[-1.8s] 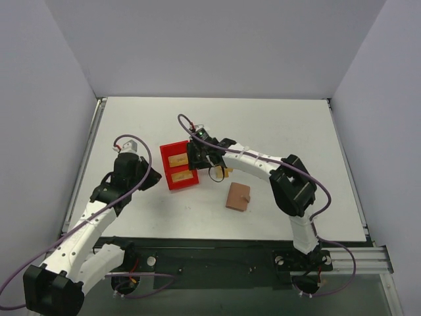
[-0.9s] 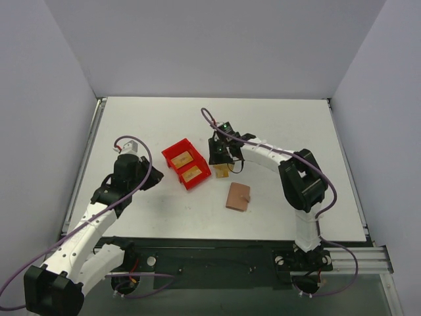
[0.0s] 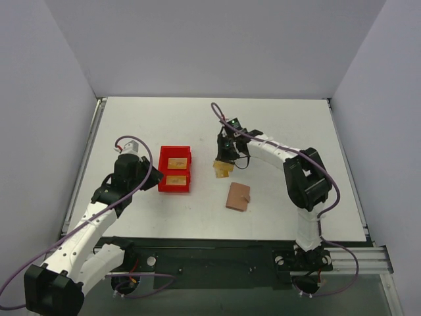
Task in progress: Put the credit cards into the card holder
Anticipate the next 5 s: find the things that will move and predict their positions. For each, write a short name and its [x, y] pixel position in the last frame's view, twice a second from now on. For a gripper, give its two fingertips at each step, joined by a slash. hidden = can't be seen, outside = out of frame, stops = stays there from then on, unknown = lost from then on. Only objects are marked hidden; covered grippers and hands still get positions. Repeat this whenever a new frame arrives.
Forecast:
gold card with black stripe: [224, 165] [224, 165] [224, 165] [223, 165] [217, 170] [211, 182] [207, 189] [207, 189] [207, 189] [207, 189] [204, 197]
plain gold card: [222, 168] [222, 168] [222, 168] [222, 168] [219, 174] [213, 186] [210, 193] [210, 193] [210, 193] [210, 193] [207, 199]
robot's right gripper: [217, 160]/[221, 160] [229, 157]/[231, 157] [227, 155]/[229, 155] [227, 160]/[229, 160] [219, 166]/[220, 166] [210, 179]/[212, 178] [206, 194]/[207, 193] [205, 202]/[207, 202] [215, 171]/[217, 170] [214, 177]/[216, 177] [207, 190]/[209, 190]

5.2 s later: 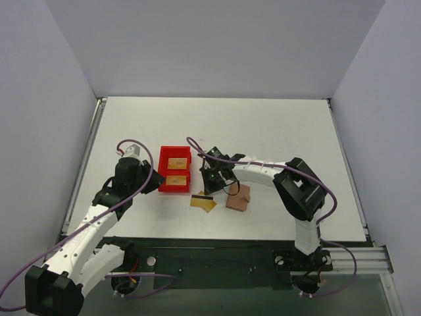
gold card with black stripe: [202, 201] [191, 213] [185, 218] [180, 223] [179, 224] [179, 224] [179, 225] [183, 229] [186, 232] stops
plain gold card: [205, 202] [194, 216] [188, 220] [183, 225] [182, 226] [182, 226] [182, 226] [184, 228] [186, 230] stops
robot's left gripper: [161, 180]/[164, 178] [161, 180]/[164, 179] [161, 184]/[164, 183] [165, 189]/[167, 187] [172, 203]/[175, 201] [171, 210]/[172, 209] [170, 216]/[171, 215] [176, 220]/[177, 220] [177, 223]/[178, 223] [178, 223]/[179, 223] [180, 223]/[181, 223]
robot's right gripper: [205, 194]/[207, 194] [196, 209]/[198, 208] [188, 224]/[190, 223] [195, 226]/[197, 224] [202, 212]/[204, 211] [202, 212]/[204, 211] [202, 212]/[204, 211] [204, 216]/[207, 215] [201, 227]/[205, 226] [200, 233]/[205, 231] [196, 236]/[201, 235]

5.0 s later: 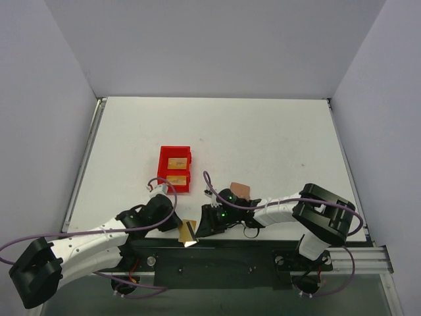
gold card with black stripe: [188, 234] [188, 234] [188, 235] [187, 236] [187, 235] [191, 227] [196, 212] [201, 168] [200, 151] stops
robot's left gripper: [180, 223]/[181, 222] [178, 225]/[179, 224] [178, 225]/[179, 224] [179, 225]/[180, 225] [179, 225]/[180, 225] [174, 220]/[179, 218] [172, 208]/[181, 205] [177, 156]/[186, 152] [191, 149]/[197, 148] [193, 149]/[197, 149] [196, 150]/[196, 150]
robot's right gripper: [196, 236]/[202, 235] [195, 242]/[201, 242] [193, 245]/[199, 244] [191, 244]/[196, 244] [193, 242]/[195, 242] [194, 234]/[195, 234] [202, 222]/[203, 222] [209, 174]/[210, 174] [207, 160]/[207, 161] [204, 161]/[204, 162] [203, 163]/[204, 164]

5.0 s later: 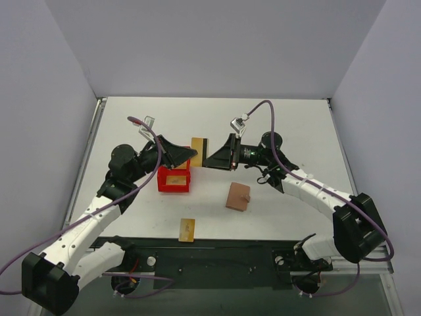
gold card with black stripe: [199, 152] [202, 154] [204, 155] [210, 158] [227, 164] [246, 169] [254, 173] [258, 179] [261, 182] [262, 180] [259, 183]
robot's left gripper: [196, 150]/[196, 150] [198, 152]/[198, 152] [201, 152]/[201, 152] [201, 154]/[202, 154] [191, 161]/[196, 158] [186, 159]/[194, 156] [192, 156]/[201, 155] [202, 164]/[212, 164] [201, 165]/[211, 165] [206, 163]/[215, 163] [215, 174]/[222, 174]
robot's right gripper: [203, 163]/[204, 164] [208, 159]/[209, 159] [207, 156]/[208, 156] [206, 157]/[206, 157] [233, 163]/[234, 163] [249, 171]/[250, 171] [255, 174]/[256, 174] [257, 178]/[259, 179] [262, 184]/[264, 185] [262, 181]/[264, 181] [258, 182]/[259, 182]

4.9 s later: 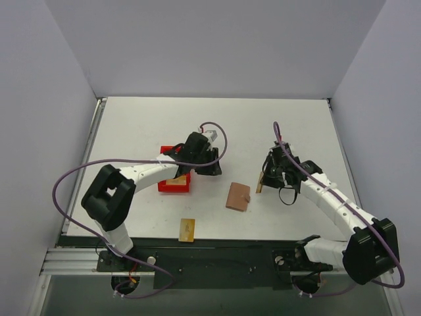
gold card with black stripe: [261, 182] [255, 186] [249, 191] [250, 194] [251, 196] [251, 198] [250, 197] [248, 196] [246, 194] [244, 190] [240, 187]
robot's left gripper: [213, 172]/[221, 173] [224, 177]/[224, 177] [232, 184]/[232, 184] [233, 188]/[233, 188] [233, 188]/[233, 188] [231, 190]/[231, 190] [227, 193]/[227, 193] stops
robot's right gripper: [261, 182]/[262, 183] [244, 184]/[246, 184] [247, 190]/[249, 190] [253, 192]/[255, 193] [254, 197]/[256, 198] [249, 197]/[251, 198] [249, 198]/[251, 198] [247, 194]/[248, 195] [244, 193]/[246, 194] [243, 190]/[245, 190] [242, 188]/[244, 189]

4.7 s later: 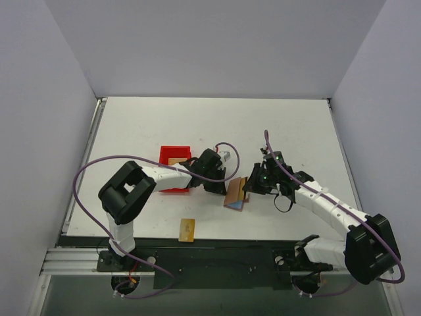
gold card with black stripe: [243, 189] [238, 186] [234, 184] [231, 183] [226, 184] [223, 185] [227, 185] [230, 185] [227, 187] [224, 191] [222, 192]
brown leather card holder: [236, 195] [237, 194] [238, 194] [235, 192] [230, 192] [227, 192] [233, 194] [237, 195] [233, 195] [228, 196] [226, 197]
robot's left gripper: [225, 194]/[225, 194] [225, 194]/[225, 194] [229, 194]/[229, 194] [225, 193]/[225, 193] [216, 190]/[216, 190] [215, 189]/[215, 189] [226, 192]/[226, 192] [229, 192]/[229, 192] [214, 189]/[217, 189] [203, 179]/[203, 179] [213, 181]/[213, 181]
robot's right gripper: [243, 188]/[244, 189] [240, 188]/[241, 189] [232, 183]/[234, 184] [230, 184]/[231, 184] [225, 186]/[226, 186] [221, 184]/[222, 184] [225, 184]/[227, 185] [230, 185]/[232, 186] [228, 185]/[230, 186] [224, 188]/[226, 189] [222, 190]/[224, 191]

